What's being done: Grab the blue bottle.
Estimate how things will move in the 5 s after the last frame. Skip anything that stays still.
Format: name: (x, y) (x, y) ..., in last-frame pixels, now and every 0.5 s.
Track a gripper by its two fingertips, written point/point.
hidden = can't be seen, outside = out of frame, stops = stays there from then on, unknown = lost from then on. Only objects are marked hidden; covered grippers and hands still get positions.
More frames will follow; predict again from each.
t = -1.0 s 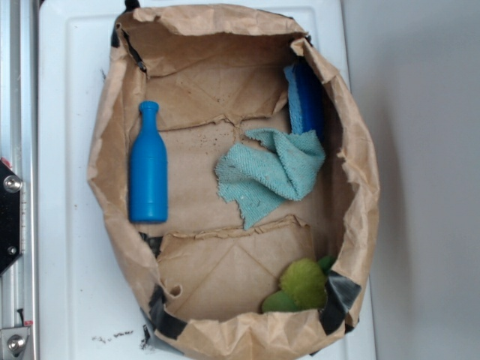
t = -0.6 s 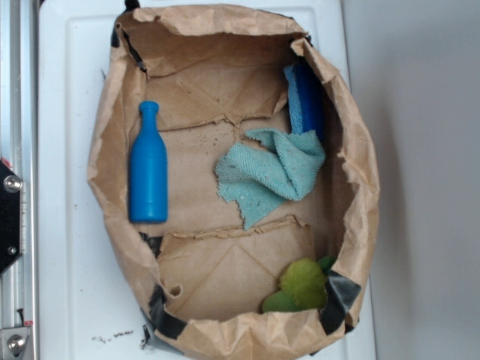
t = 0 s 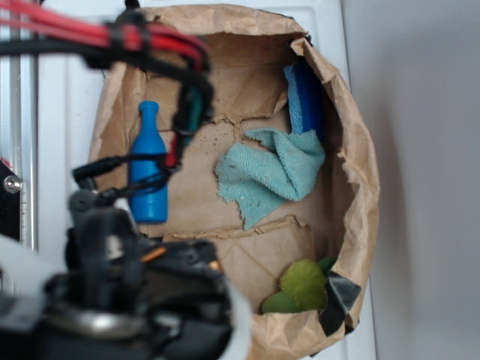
blue plastic bottle: (149, 166) (149, 166) (149, 166) (149, 166) (149, 166) (149, 166) (149, 166) (149, 166) (155, 166) (162, 166) (160, 172)
teal cloth: (269, 171) (269, 171) (269, 171) (269, 171) (269, 171) (269, 166) (268, 162) stops
black robot gripper: (113, 289)/(206, 308) (169, 247)/(254, 276) (173, 225)/(247, 251) (178, 225)/(251, 251) (181, 225)/(255, 251) (173, 184)/(246, 210) (165, 144)/(236, 169) (146, 139)/(216, 162) (131, 152)/(193, 173) (141, 157)/(187, 171) (142, 159)/(183, 175)

